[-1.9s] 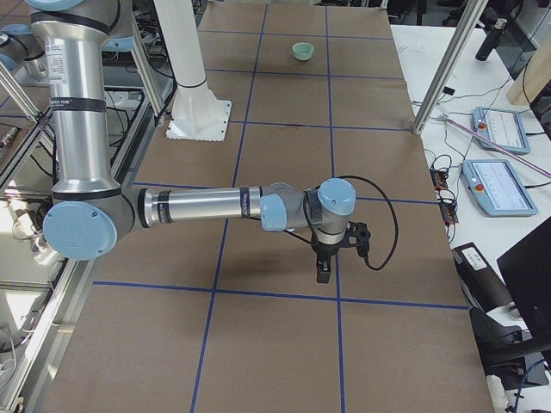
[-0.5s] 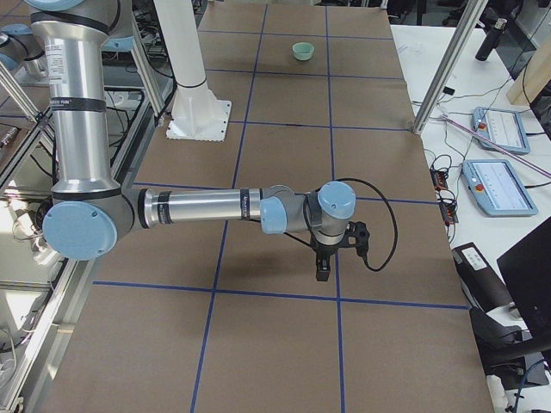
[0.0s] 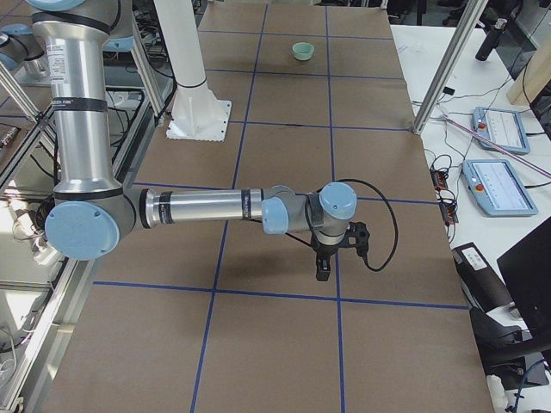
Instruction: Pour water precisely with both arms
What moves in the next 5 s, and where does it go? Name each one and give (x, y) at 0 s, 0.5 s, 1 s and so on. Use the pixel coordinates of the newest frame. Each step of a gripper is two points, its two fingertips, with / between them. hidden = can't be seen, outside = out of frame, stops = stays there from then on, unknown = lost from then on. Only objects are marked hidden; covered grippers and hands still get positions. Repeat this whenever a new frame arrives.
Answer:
robot's left gripper: outside outside/(307, 2) (312, 11)/(310, 19) (313, 22)/(310, 30) (311, 26)/(309, 34) (312, 28)/(309, 36) (311, 33)/(308, 40) (310, 36)/(307, 42) (308, 40)/(308, 42) stops

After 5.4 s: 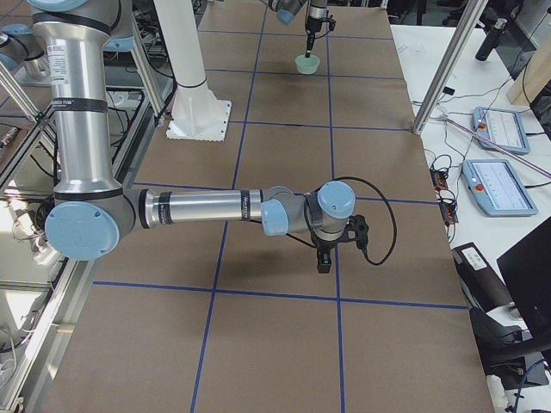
pale green bowl: (307, 64) (304, 85) (301, 106) (299, 116) (298, 118) stops
robot's left gripper: (311, 54)/(311, 54) (303, 82)/(303, 83) (301, 101)/(301, 102) (302, 107)/(302, 107) (301, 107)/(301, 108) (300, 107)/(300, 108) (300, 106)/(300, 108) (300, 98)/(300, 108) (297, 82)/(297, 91) (296, 77)/(296, 86) (296, 76)/(297, 85)
robot's right gripper: (319, 240)/(321, 267) (318, 241)/(321, 269) (318, 242)/(321, 269) (317, 242)/(320, 270) (317, 245)/(319, 273) (316, 246)/(319, 273) (316, 246)/(319, 273) (317, 244)/(320, 271) (311, 230)/(314, 257) (303, 220)/(302, 245) (302, 216)/(301, 242)

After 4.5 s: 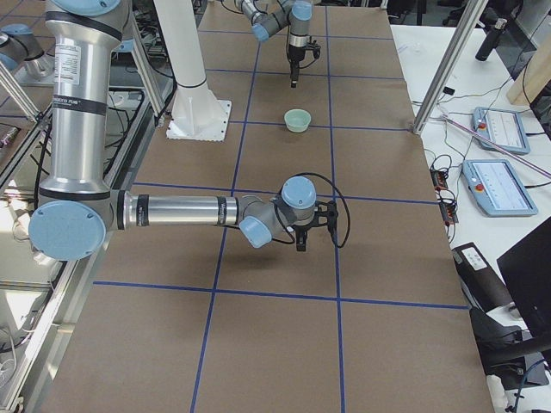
robot's left gripper: (296, 77)/(296, 86) (296, 76)/(297, 85) (297, 76)/(297, 85) (297, 69)/(298, 78) (297, 65)/(298, 74) stops
robot's right gripper: (303, 220)/(303, 245) (302, 216)/(301, 242) (304, 222)/(299, 247) (305, 228)/(294, 251) (300, 222)/(294, 247) (295, 214)/(298, 240) (291, 202)/(299, 224) (292, 200)/(303, 223) (285, 207)/(295, 229) (273, 214)/(284, 234) (273, 212)/(287, 231)

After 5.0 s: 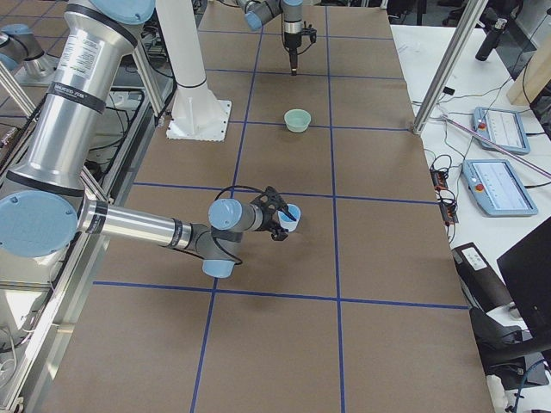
light blue cup: (289, 218) (289, 218) (289, 218) (289, 218) (289, 218) (289, 218) (289, 218) (290, 217) (291, 216) (291, 214) (295, 202)
robot's right gripper: (273, 212)/(287, 231) (272, 218)/(285, 235) (275, 216)/(288, 234) (274, 216)/(287, 233) (279, 212)/(292, 229) (280, 213)/(292, 230) (283, 211)/(295, 228) (284, 210)/(296, 227) (285, 211)/(296, 226) (286, 210)/(296, 224) (289, 202)/(299, 215)

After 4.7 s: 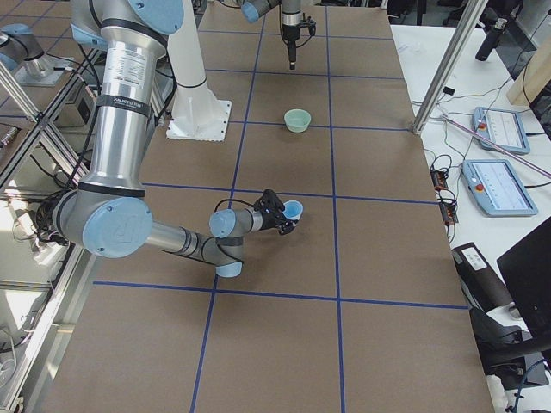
light blue cup: (292, 213) (298, 192) (305, 171) (301, 153) (296, 134) (293, 126) (290, 117) (289, 112) (290, 114) stops
robot's left gripper: (295, 58)/(296, 67) (297, 58)/(298, 67) (307, 56)/(307, 66) (318, 55)/(317, 66) (324, 53)/(321, 65) (325, 53)/(323, 65) stops
robot's right gripper: (287, 208)/(297, 221) (293, 192)/(303, 204) (301, 167)/(311, 178) (302, 149)/(312, 158) (291, 131)/(301, 138) (286, 119)/(296, 124) (283, 112)/(293, 115) (283, 110)/(294, 112) (285, 114)/(295, 116) (288, 117)/(298, 118) (288, 118)/(299, 118)

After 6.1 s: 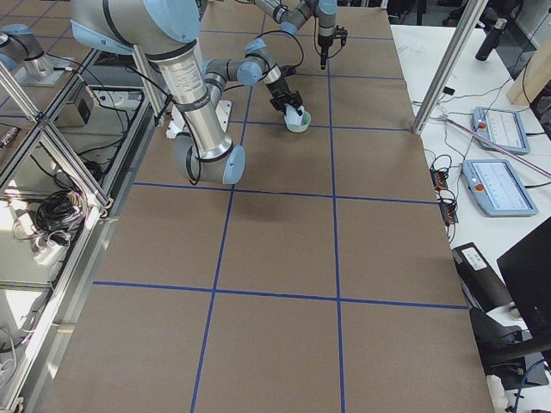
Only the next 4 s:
light blue cup: (294, 115) (295, 115) (295, 115) (295, 114) (296, 114) (297, 111) (299, 108) (304, 122) (310, 139)
robot's right gripper: (289, 118)/(301, 116) (290, 118)/(301, 115) (290, 117)/(301, 115) (290, 117)/(302, 114) (291, 117)/(302, 114) (292, 114)/(303, 112) (294, 110)/(305, 109) (298, 114)/(307, 117) (305, 132)/(314, 139)

